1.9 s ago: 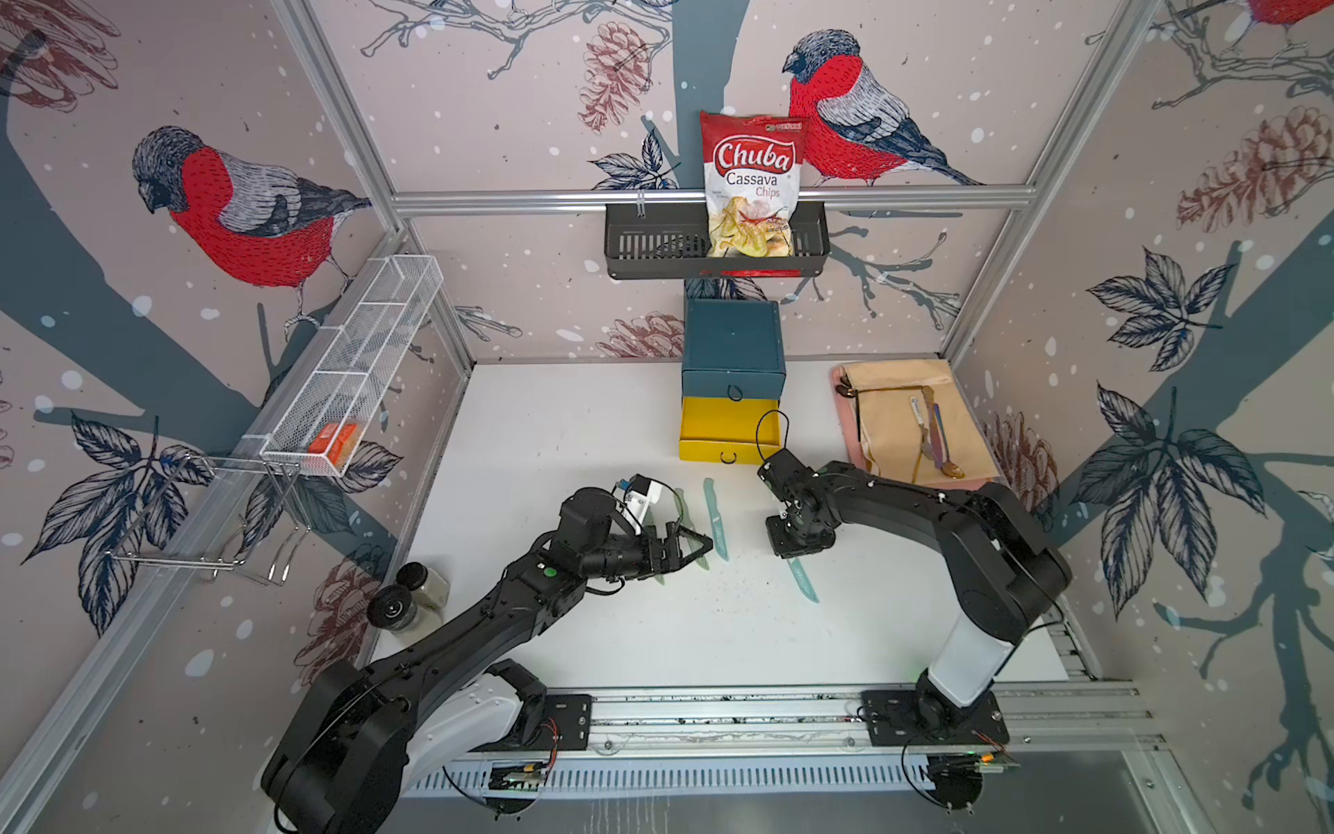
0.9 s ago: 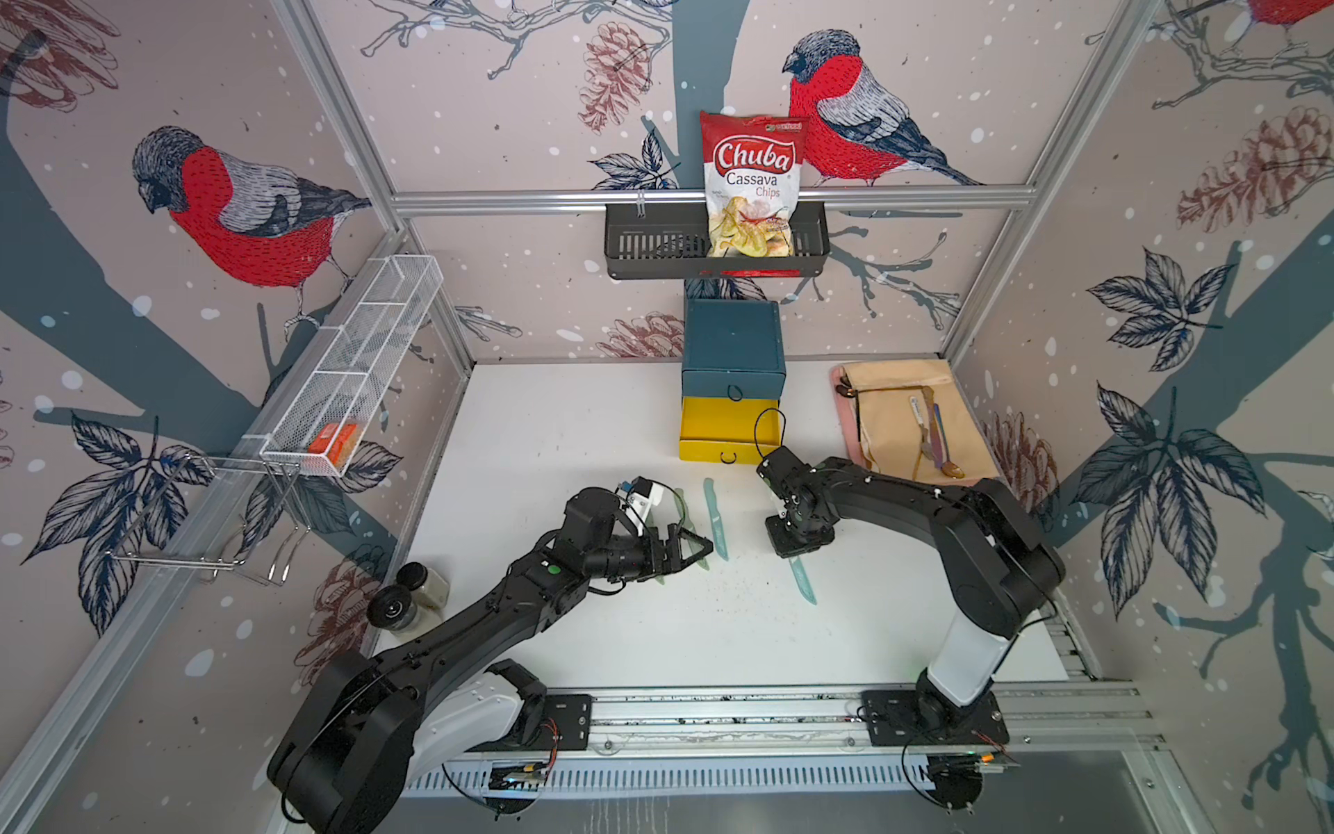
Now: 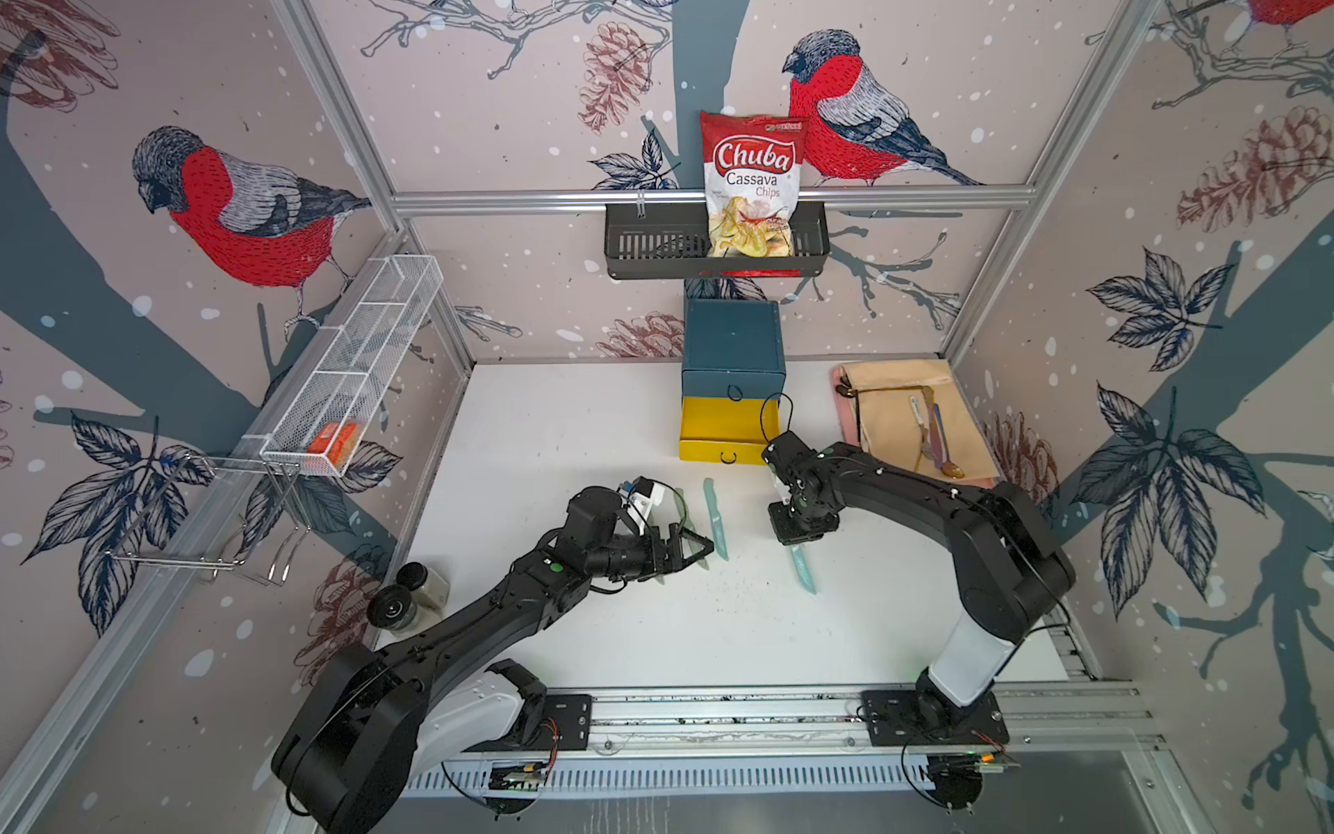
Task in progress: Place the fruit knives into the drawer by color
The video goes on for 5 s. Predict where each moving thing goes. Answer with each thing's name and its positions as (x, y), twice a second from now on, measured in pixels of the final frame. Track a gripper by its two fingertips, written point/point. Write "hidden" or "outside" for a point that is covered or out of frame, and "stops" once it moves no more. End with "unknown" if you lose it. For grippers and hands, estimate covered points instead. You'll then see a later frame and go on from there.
light blue fruit knife: (798, 557) (800, 559) (793, 533) (786, 507) (769, 468) (742, 424) (736, 434) hidden (736, 434) stops
light blue fruit knife: (715, 517) (715, 517) (715, 517) (715, 517) (715, 517) (715, 517) (715, 517) (715, 517) (721, 523) (738, 538) (757, 558)
robot's left gripper: (683, 556)/(712, 547) (687, 547)/(716, 540) (690, 540)/(719, 534) (693, 530)/(723, 526) (663, 465)/(694, 459) (665, 449)/(696, 443) (659, 452)/(690, 446) (645, 512)/(675, 507) (641, 523)/(671, 518) (641, 527)/(671, 521) (652, 540)/(682, 535)
robot's right gripper: (786, 539)/(793, 538) (792, 543)/(799, 542) (798, 540)/(805, 543) (797, 519)/(801, 525) (773, 445)/(774, 453) (744, 410)/(745, 421) (731, 388)/(735, 409) (687, 499)/(708, 506) (711, 532)/(734, 531) (723, 539)/(734, 538) (762, 580)/(783, 579)

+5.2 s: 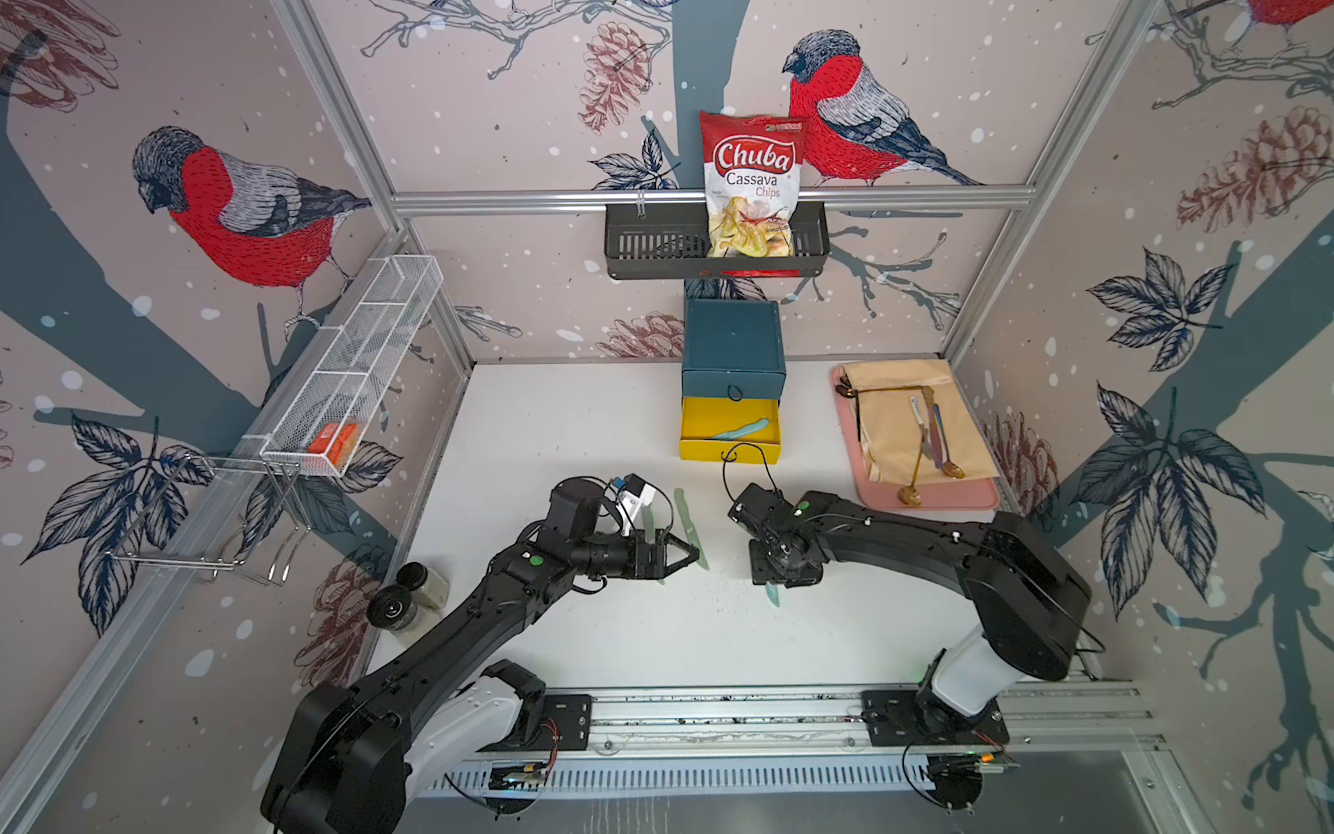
light blue fruit knife: (765, 567) (767, 565) (767, 565) (767, 565) (768, 562) (770, 550) (767, 538) (758, 510) (751, 447) (734, 418) (719, 419)
robot's left gripper: (667, 556)/(697, 554) (677, 556)/(709, 556) (677, 557)/(709, 558) (677, 559)/(709, 559) (677, 559)/(709, 559) (681, 548)/(713, 550) (687, 528)/(720, 531) (679, 504)/(712, 506) (670, 459)/(703, 460) (666, 439)/(697, 437) (672, 411)/(701, 407)
robot's right gripper: (759, 572)/(787, 571) (751, 546)/(775, 546) (752, 548)/(772, 547) (757, 548)/(767, 547) (763, 546)/(768, 546) (768, 531)/(774, 531) (766, 519)/(772, 522) (763, 505)/(766, 512) (764, 427)/(764, 434) (747, 406)/(747, 417) (744, 404)/(745, 410)

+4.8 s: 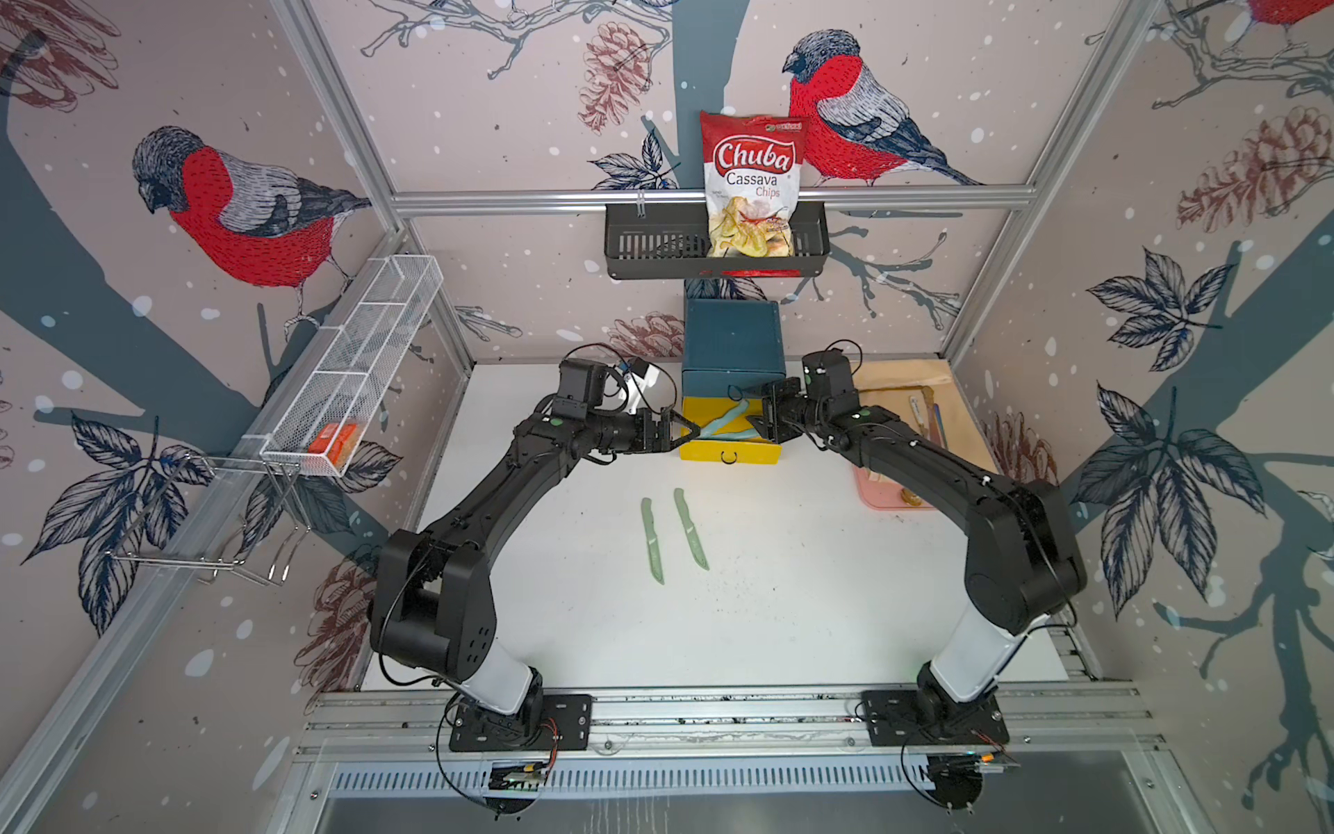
yellow drawer with loop handle: hidden hidden hidden hidden hidden (727, 423) (727, 423) (727, 423) (727, 430) (729, 445) (730, 454)
robot's left gripper: (668, 434)/(698, 431) (693, 356)/(714, 354) (723, 352)/(725, 352) stops
robot's right gripper: (744, 390)/(746, 415) (764, 462)/(765, 463) (762, 466)/(762, 467) (750, 446)/(750, 446) (743, 426)/(743, 427) (734, 417)/(734, 418) (740, 426)/(740, 445) (730, 430)/(731, 441) (728, 438)/(728, 440) (730, 472)/(730, 474) (729, 480)/(730, 491)

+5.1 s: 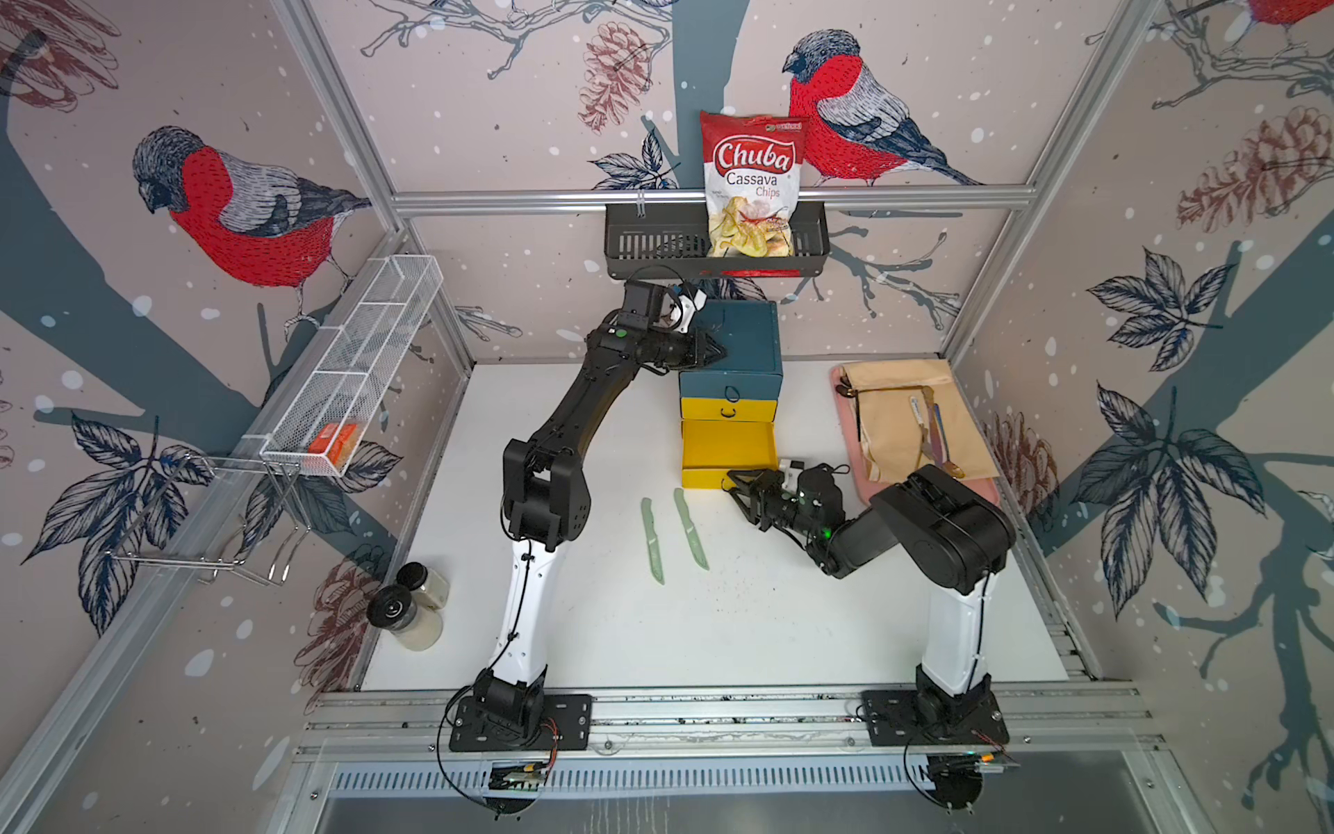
pale green fruit knife: (690, 528) (690, 528) (690, 528) (690, 528) (690, 528) (690, 528) (690, 532) (693, 532) (709, 538) (718, 535) (724, 529)
robot's left gripper: (719, 355)/(725, 354) (692, 363)/(723, 359) (635, 423)/(671, 416) (616, 512)/(653, 508) (615, 523)/(652, 519) (616, 523)/(652, 519) (616, 524)/(653, 519) (616, 524)/(652, 519) (620, 518)/(656, 511) (625, 503)/(660, 496) (628, 495)/(662, 488)
robot's right gripper: (729, 473)/(730, 489) (725, 461)/(731, 481) (682, 474)/(703, 482) (667, 513)/(692, 509) (679, 525)/(700, 518) (677, 527)/(691, 520) (684, 527)/(686, 526) (683, 525)/(688, 522) (700, 529)/(706, 527) (706, 527)/(712, 527) (725, 522)/(730, 526)

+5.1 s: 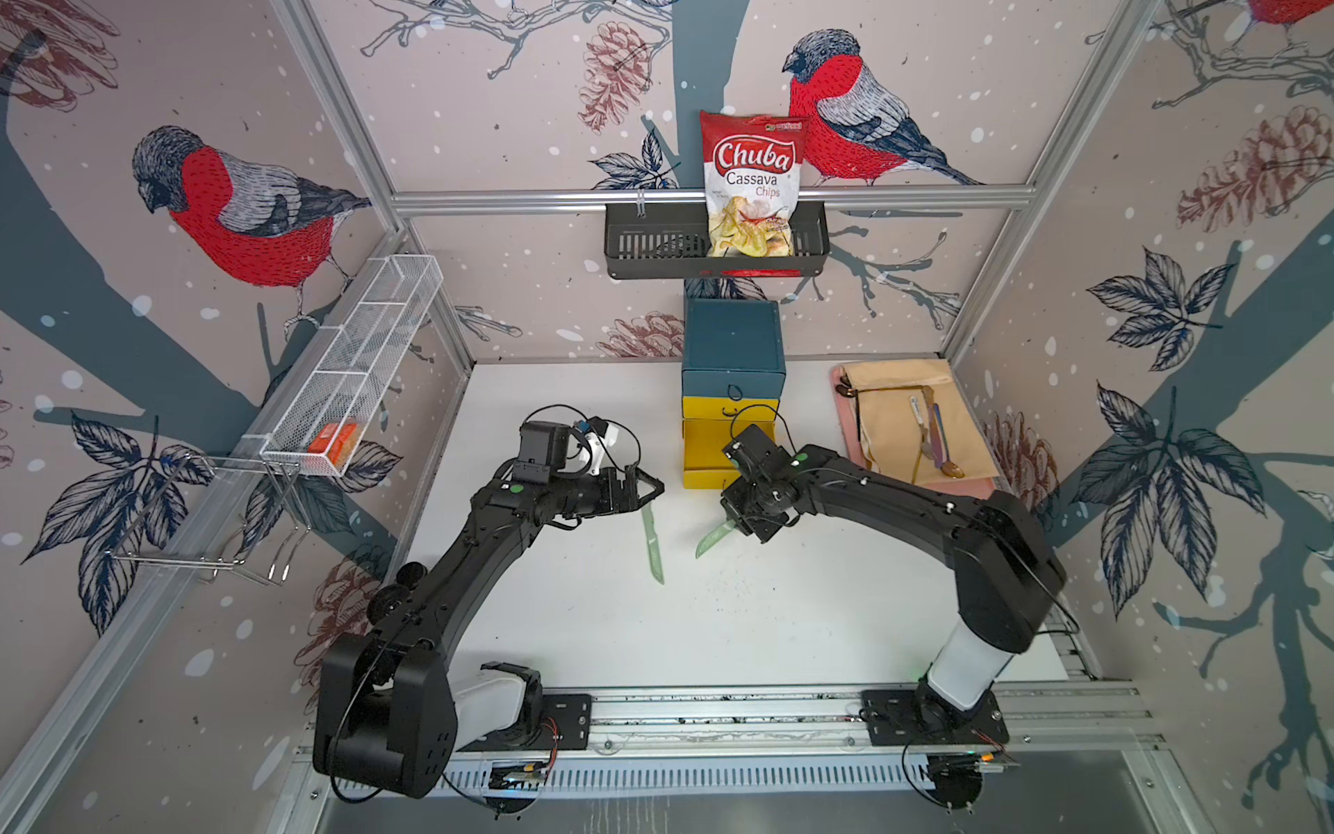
pale green fruit knife: (725, 528) (733, 463) (740, 432) hidden hidden hidden hidden hidden hidden hidden hidden
pale green fruit knife: (652, 540) (652, 540) (652, 540) (652, 540) (652, 540) (652, 540) (652, 540) (655, 541) (660, 543) (665, 545) (688, 544)
robot's left gripper: (628, 495)/(662, 488) (634, 473)/(667, 465) (646, 448)/(679, 441) (645, 448)/(678, 442) (619, 480)/(654, 476) (601, 529)/(638, 525) (588, 563)/(626, 553) (591, 567)/(628, 557) (593, 568)/(629, 558) (595, 566)/(631, 554) (605, 536)/(639, 524)
robot's right gripper: (729, 518)/(734, 524) (746, 437)/(746, 444) (741, 427)/(742, 433) (732, 409)/(737, 432) (667, 432)/(686, 446) (632, 497)/(663, 499) (639, 536)/(666, 532) (640, 538)/(660, 533) (648, 535)/(652, 534) (649, 533)/(654, 532) (687, 545)/(692, 544)

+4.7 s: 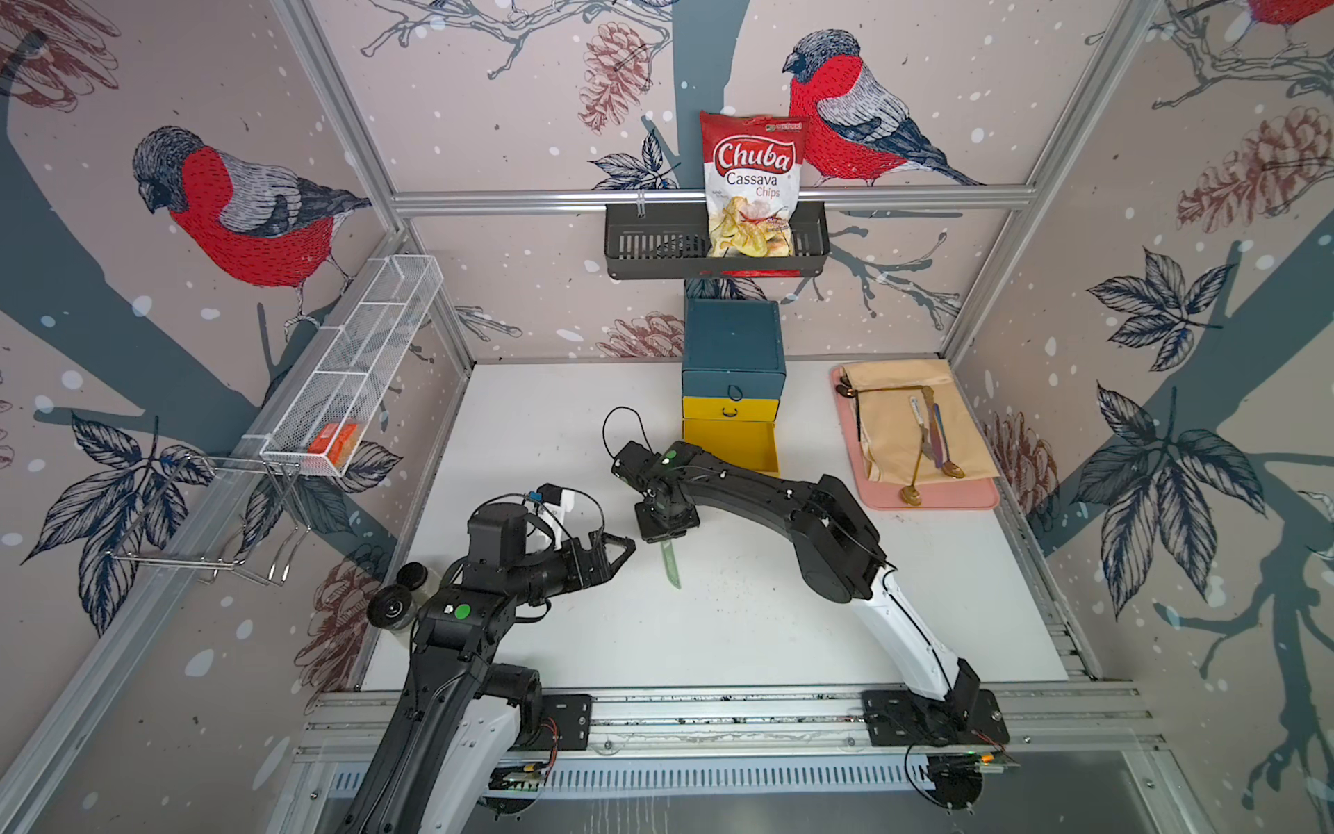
pale green fruit knife: (667, 546) (703, 543) (717, 527) (727, 475) (731, 452) (727, 459) (727, 455) hidden hidden hidden hidden
yellow drawer with loop handle: (730, 455) (730, 455) (730, 455) (730, 455) (730, 455) (730, 455) (730, 451) (728, 436) (727, 424) stops
robot's left gripper: (598, 557)/(633, 545) (610, 524)/(643, 512) (636, 505)/(669, 500) (647, 481)/(681, 479) (664, 423)/(697, 420) (717, 326)/(717, 326) (723, 348)/(724, 348) (724, 350)/(725, 349) (724, 352)/(725, 351) (711, 357)/(726, 355) (583, 405)/(626, 401)
robot's right gripper: (659, 537)/(664, 536) (708, 543)/(714, 544) (721, 511)/(725, 515) (733, 462)/(734, 468) (735, 426)/(743, 456) (769, 483)/(770, 484) (764, 486)/(765, 487) (742, 452)/(742, 453) (737, 434)/(737, 436) (733, 429)/(734, 439) (796, 368)/(827, 393)

